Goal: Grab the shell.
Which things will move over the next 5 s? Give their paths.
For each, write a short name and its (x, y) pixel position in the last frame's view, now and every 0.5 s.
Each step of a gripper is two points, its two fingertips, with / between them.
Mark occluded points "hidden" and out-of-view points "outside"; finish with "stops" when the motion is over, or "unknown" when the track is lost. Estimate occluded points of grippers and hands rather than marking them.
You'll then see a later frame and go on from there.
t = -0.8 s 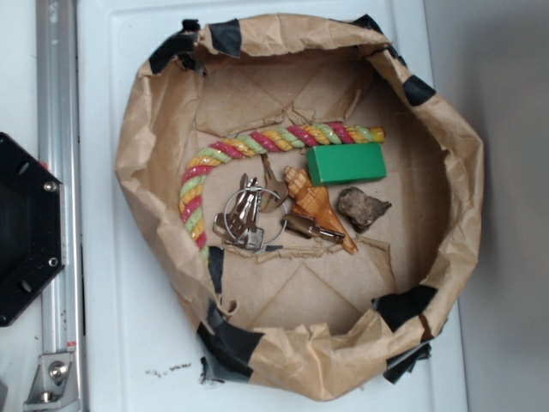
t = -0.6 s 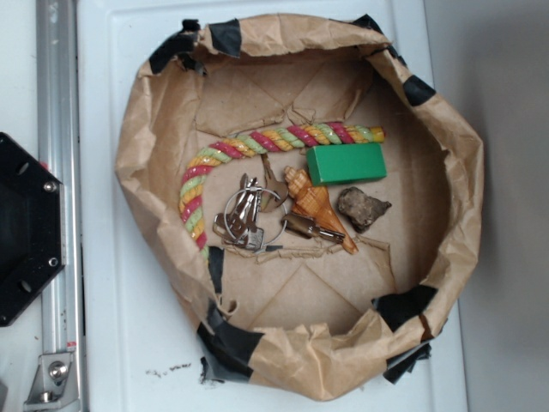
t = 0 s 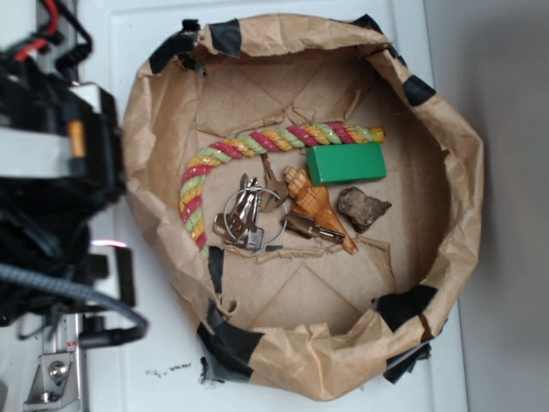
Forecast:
orange spiral shell: (315, 204) (315, 204) (315, 204) (318, 203) (321, 201) (315, 205) (303, 212) (293, 218) (290, 218) stops
green block: (347, 163) (347, 163) (347, 163) (353, 163) (359, 162) (360, 168) (359, 177) (358, 185) stops
brown rock: (362, 209) (362, 209) (362, 209) (362, 208) (362, 207) (368, 212) (377, 221) (385, 228) stops
keys on a ring: (262, 213) (262, 213) (262, 213) (262, 213) (262, 213) (258, 215) (253, 219) (248, 221) (242, 219) (239, 219) (238, 220)
black robot gripper: (86, 124)/(86, 206) (236, 139)/(239, 205) (279, 148)/(276, 208) (305, 150)/(295, 206) (331, 152)/(314, 205) (341, 162)/(322, 213) (340, 177)/(323, 228) (332, 184)/(317, 236) (300, 162)/(279, 213) (292, 164)/(272, 215) (297, 176)/(279, 225)

